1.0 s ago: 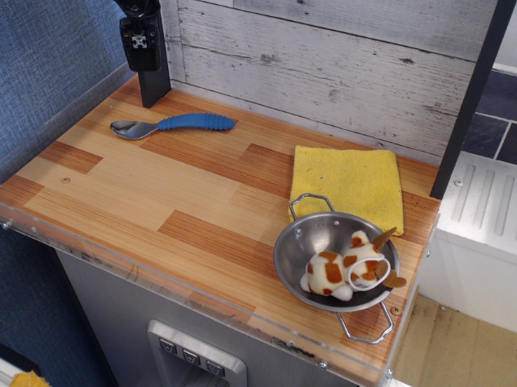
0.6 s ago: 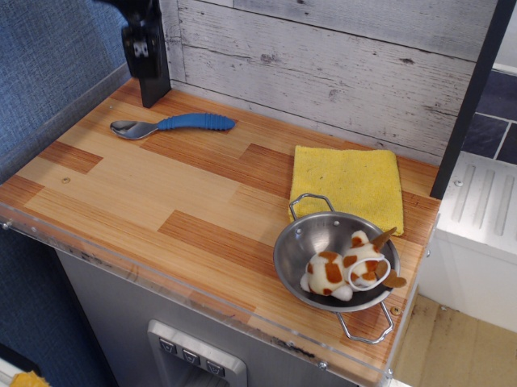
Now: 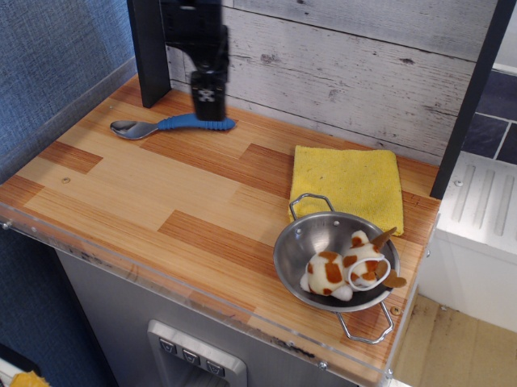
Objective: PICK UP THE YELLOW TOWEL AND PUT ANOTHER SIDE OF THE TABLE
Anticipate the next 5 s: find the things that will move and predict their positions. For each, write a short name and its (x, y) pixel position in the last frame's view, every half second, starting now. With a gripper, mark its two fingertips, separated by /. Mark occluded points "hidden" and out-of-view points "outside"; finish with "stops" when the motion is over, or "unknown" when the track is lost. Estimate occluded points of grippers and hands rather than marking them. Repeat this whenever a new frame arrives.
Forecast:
yellow folded towel: (346, 189) (346, 189) (346, 189) (346, 189) (346, 189) (315, 181) (284, 173) (231, 171) (179, 168) (172, 169) (170, 169)
black robot gripper: (211, 119)/(220, 82) (261, 140)/(278, 106) (310, 163)/(334, 131) (317, 181)/(343, 153) (322, 193)/(349, 165) (290, 186)/(314, 158) (259, 180)/(279, 151) (205, 177)/(223, 148) (151, 175)/(166, 144) (144, 175)/(158, 144) (143, 126)/(159, 95)

